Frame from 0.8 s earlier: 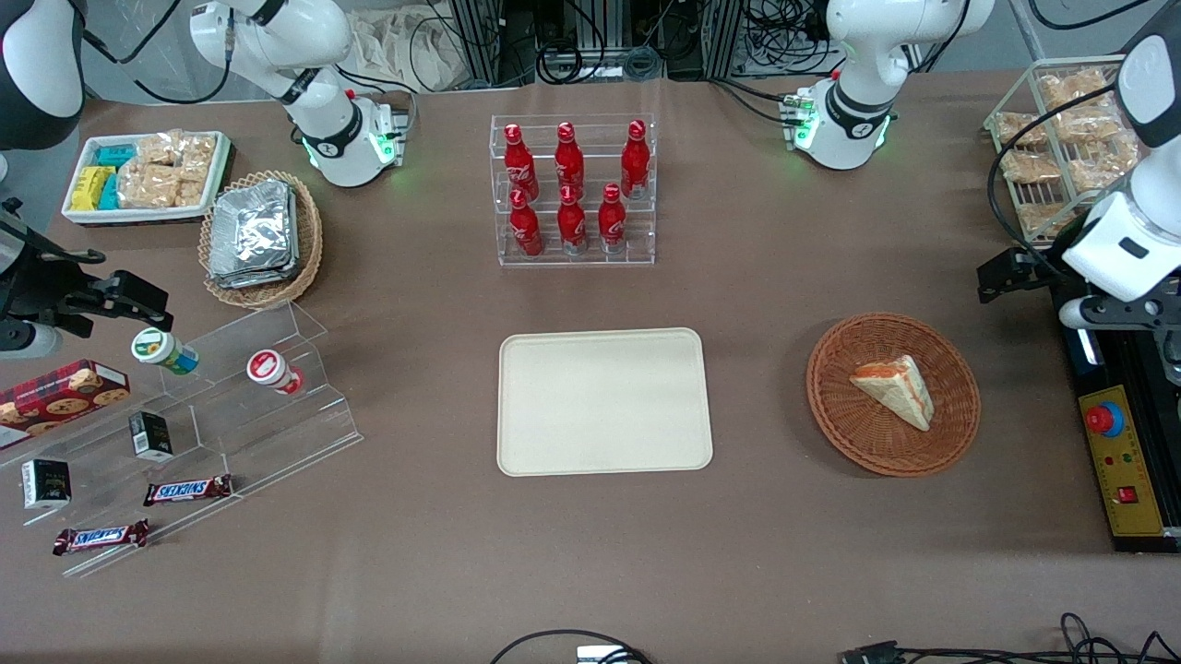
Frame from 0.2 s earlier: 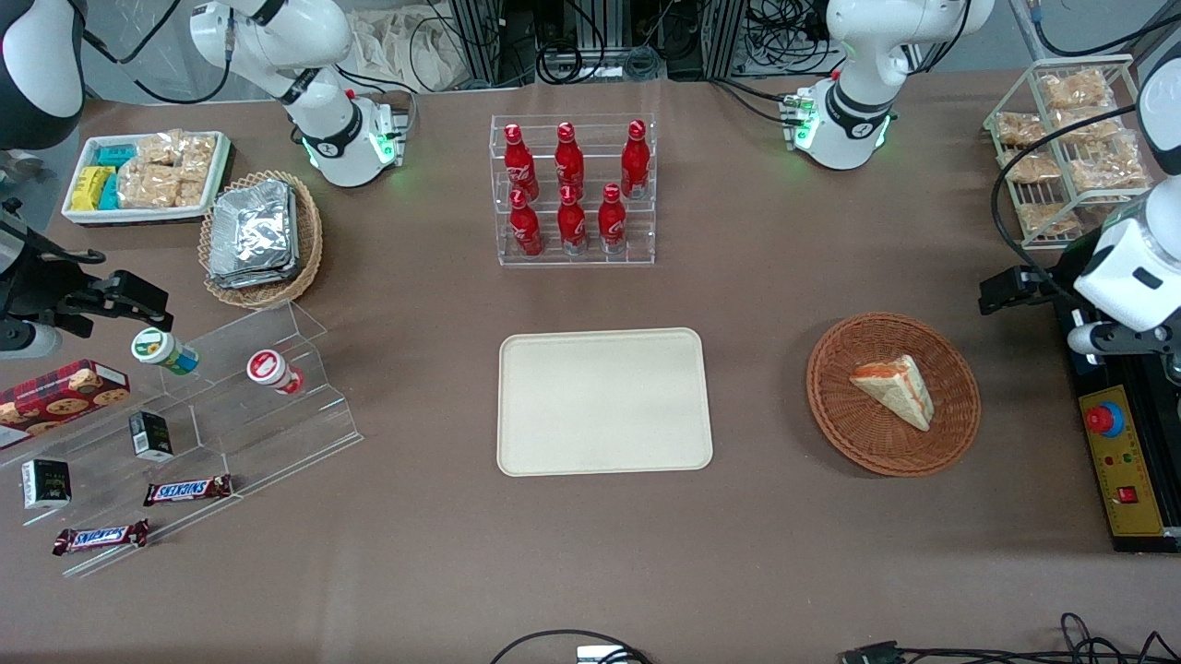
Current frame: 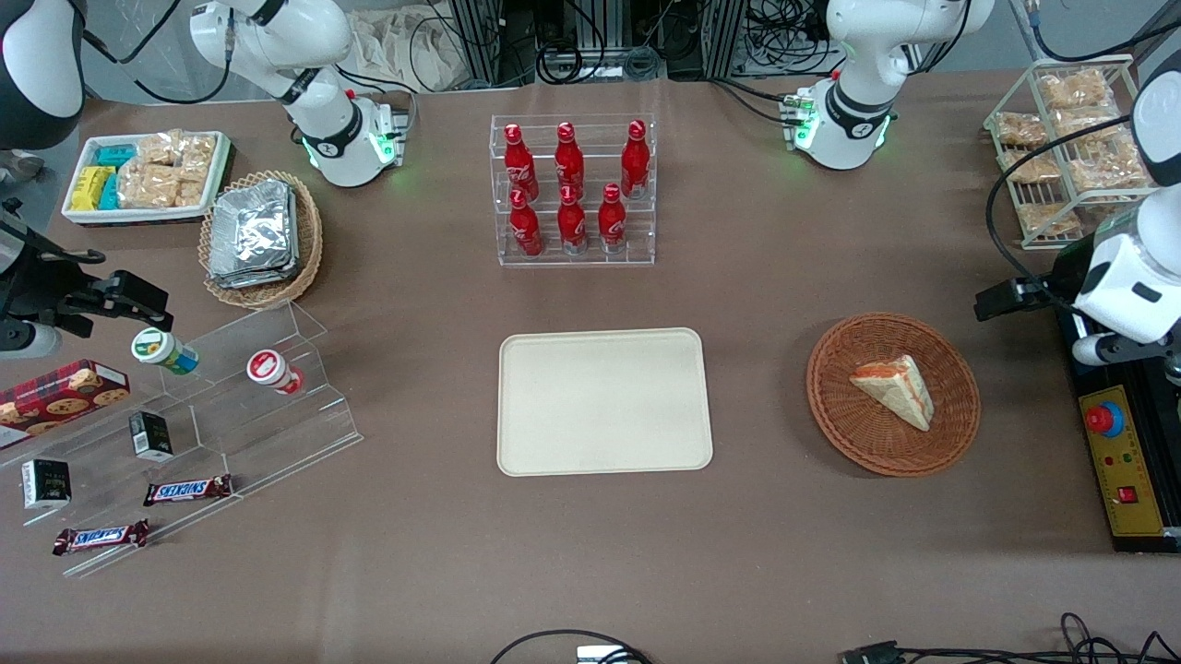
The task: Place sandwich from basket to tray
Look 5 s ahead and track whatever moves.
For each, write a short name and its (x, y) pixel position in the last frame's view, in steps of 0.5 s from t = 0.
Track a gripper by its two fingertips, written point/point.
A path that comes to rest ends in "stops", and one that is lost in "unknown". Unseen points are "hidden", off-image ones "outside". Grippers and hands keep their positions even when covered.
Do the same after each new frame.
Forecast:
triangular wrapped sandwich: (897, 391) (897, 391) (897, 391) (897, 391) (902, 393) (909, 396) (859, 383) (793, 372) (696, 408) (677, 425) (677, 426)
gripper: (981, 313)/(1049, 301) (959, 347)/(1000, 304) (920, 384)/(936, 335) (896, 392)/(909, 346) (891, 397)/(898, 360) (907, 396)/(911, 376) (956, 377)/(963, 366) (791, 354)/(804, 350) (676, 388)/(687, 387) (674, 413)/(687, 409) (680, 412)/(729, 398)

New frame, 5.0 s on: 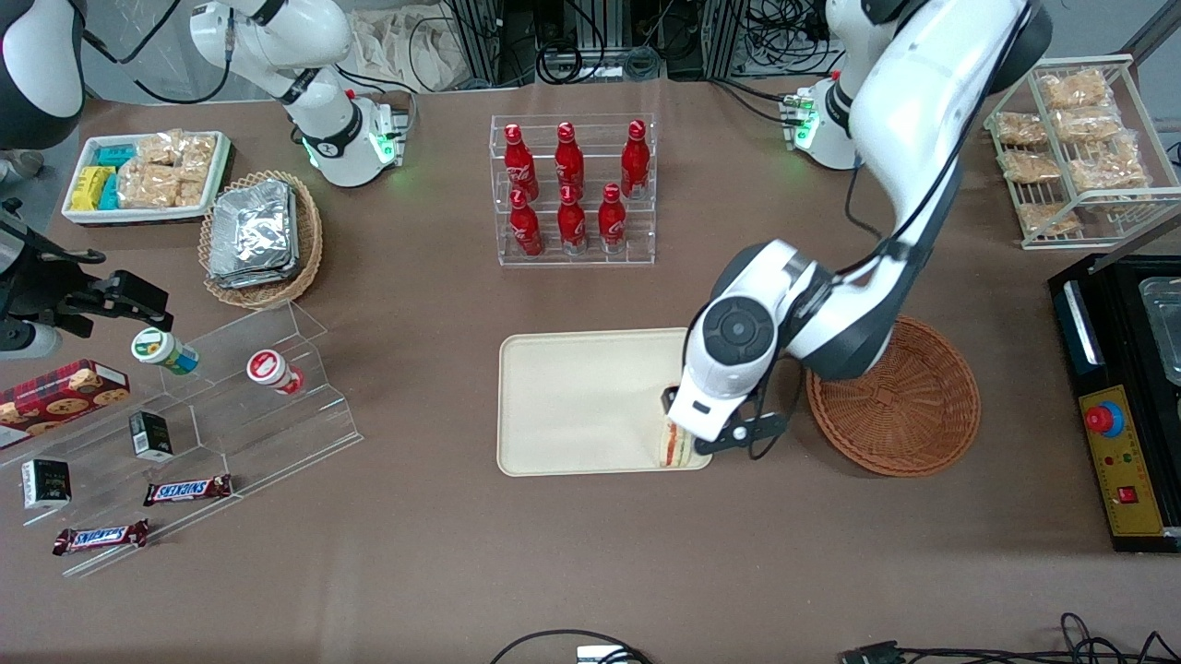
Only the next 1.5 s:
gripper: (685, 409)/(736, 394) (782, 378)/(842, 360) (934, 320)/(1003, 309) (983, 317)/(1055, 309)

